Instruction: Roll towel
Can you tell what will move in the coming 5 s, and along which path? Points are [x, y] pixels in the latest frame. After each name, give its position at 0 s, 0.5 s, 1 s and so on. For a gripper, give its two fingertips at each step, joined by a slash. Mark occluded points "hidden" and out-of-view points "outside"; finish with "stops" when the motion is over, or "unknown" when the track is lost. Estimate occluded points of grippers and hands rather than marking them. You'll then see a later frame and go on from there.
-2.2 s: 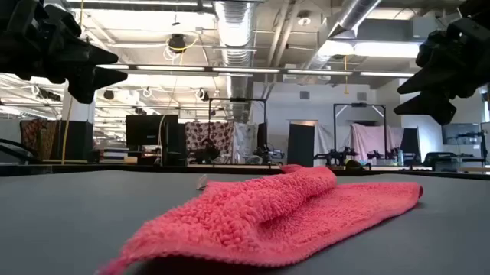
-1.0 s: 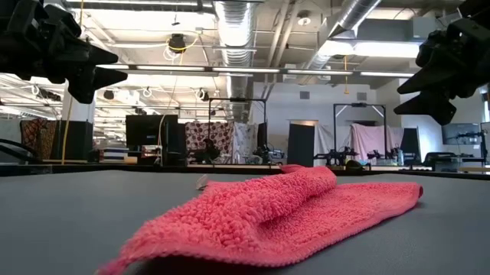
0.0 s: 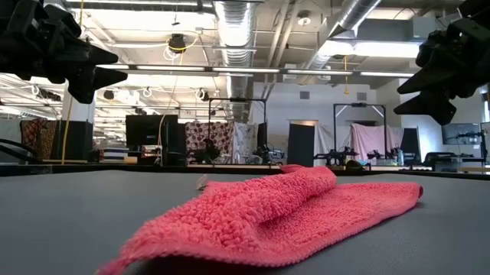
pink towel: [268, 212] [268, 212] [268, 212] [268, 212] [269, 212] [271, 212] [260, 207] [197, 174] [160, 169] [149, 179] [150, 181]
left gripper: [118, 58]/[128, 76] [122, 50]/[129, 70] [134, 58]/[138, 79] [175, 93]/[172, 105] [203, 141]/[195, 146] [224, 181]/[214, 179] [214, 171]/[206, 171] [186, 109]/[180, 109] [153, 112]/[148, 112] [134, 147]/[130, 147] [135, 156]/[132, 155]
right gripper: [397, 90]/[394, 111] [397, 90]/[393, 110] [391, 85]/[387, 103] [380, 73]/[379, 91] [376, 78]/[373, 93] [373, 83]/[369, 95] [372, 83]/[369, 95] [362, 73]/[359, 85] [330, 89]/[332, 99] [274, 139]/[285, 144] [244, 170]/[254, 171]

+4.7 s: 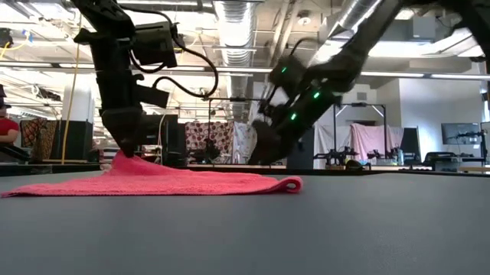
pink towel: [150, 181] [149, 181] [193, 146] [221, 110] [228, 104] [223, 139] [215, 181] [217, 179] [220, 178] stops
left gripper: [132, 157]/[128, 156] [138, 155]/[134, 154] [148, 91]/[144, 90] [147, 32]/[143, 33] [147, 5]/[142, 7] [152, 41]/[146, 42] [147, 125]/[140, 124] [178, 128]/[172, 129] [209, 131]/[203, 134] [234, 134]/[228, 138] [235, 137]/[230, 139]
right gripper: [249, 163]/[262, 164] [241, 175]/[248, 176] [256, 96]/[262, 99] [282, 30]/[287, 32] [292, 4]/[297, 5] [273, 51]/[278, 54] [256, 157]/[260, 159] [248, 150]/[252, 153] [240, 144]/[243, 147] [233, 138]/[237, 142] [233, 137]/[237, 141]

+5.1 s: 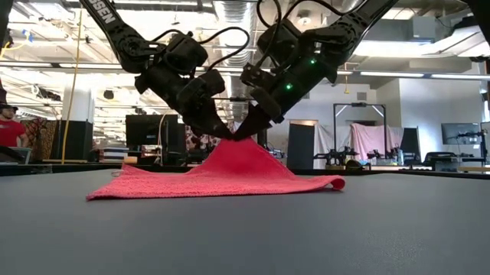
pink towel: [221, 176] [223, 176] [224, 176] [224, 176] [224, 160] [245, 123] [246, 117] [241, 148] [235, 174] [236, 179] [214, 179]
left gripper: [235, 137]/[230, 139] [233, 137]/[229, 140] [232, 136]/[229, 140] [232, 136]/[229, 140] [229, 107]/[226, 110] [202, 51]/[199, 56] [161, 49]/[156, 54] [140, 107]/[134, 111] [131, 139]/[125, 144] [132, 130]/[126, 137] [103, 148]/[96, 153]
right gripper: [233, 137]/[237, 141] [275, 141]/[285, 150] [315, 157]/[330, 166] [325, 180]/[341, 188] [312, 137]/[317, 140] [306, 62]/[310, 65] [337, 80]/[342, 83] [325, 108]/[330, 112] [310, 158]/[315, 160] [306, 132]/[310, 134] [312, 128]/[317, 131]

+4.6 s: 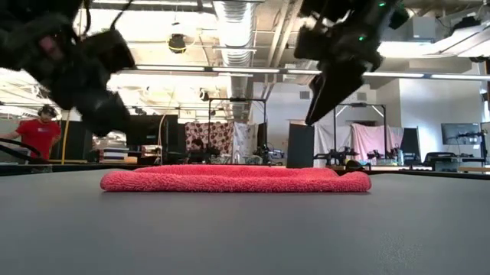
pink towel: [236, 179] [208, 179] [179, 180] [146, 180] [150, 181] [69, 192] [46, 191] [32, 191] [32, 191] [36, 190] [49, 188]
left gripper: [133, 126]/[126, 134] [95, 154]/[88, 157] [77, 166]/[70, 166] [138, 120]/[132, 124] [171, 181]/[158, 186] [34, 184]/[21, 183] [17, 152]/[8, 152] [16, 142]/[8, 144] [37, 168]/[29, 169] [69, 173]/[59, 174] [76, 173]/[65, 174]
right gripper: [305, 122]/[309, 125] [314, 129]/[319, 133] [309, 135]/[315, 139] [258, 135]/[264, 141] [244, 170]/[254, 175] [269, 194]/[289, 200] [240, 163]/[252, 168] [197, 150]/[205, 154] [136, 164]/[143, 168] [126, 178]/[133, 183] [144, 171]/[149, 177]

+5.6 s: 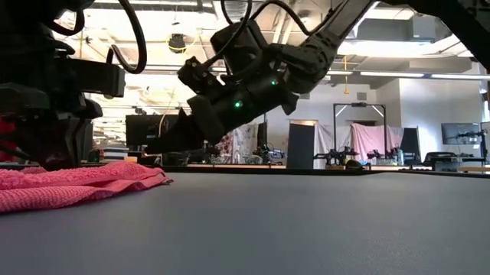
right gripper: [143, 150]/[150, 154] [147, 156]/[150, 164] [152, 162]/[150, 174] [147, 165]/[149, 175] [150, 169]/[151, 178] [154, 172]/[156, 179] [158, 172]/[162, 177] [152, 162]/[156, 168] [134, 154]/[140, 161] [132, 144]/[138, 150] [130, 142]/[138, 149]

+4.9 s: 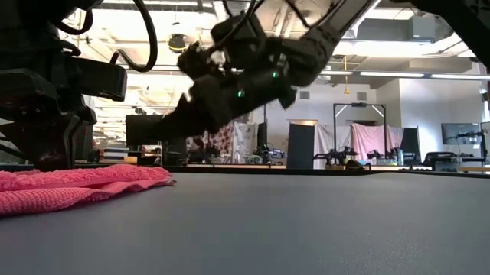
pink towel: [53, 189] [52, 189] [52, 189] [50, 190] [56, 189] [64, 187] [77, 185] [115, 182] [177, 179] [187, 179] [194, 180]
left gripper: [72, 174]/[61, 176] [72, 174]/[61, 176] [71, 174]/[60, 176] [66, 175]/[55, 176] [82, 165]/[72, 166] [102, 153]/[96, 153] [96, 155]/[89, 155] [75, 173]/[65, 173] [117, 164]/[106, 164] [97, 149]/[85, 151] [85, 140]/[72, 143]
right gripper: [129, 135]/[137, 142] [131, 168]/[142, 175] [154, 155]/[162, 161] [119, 170]/[139, 180] [133, 173]/[153, 182] [161, 173]/[176, 180] [191, 173]/[203, 178] [236, 174]/[246, 177] [286, 167]/[294, 170] [284, 141]/[290, 146] [283, 125]/[288, 131]

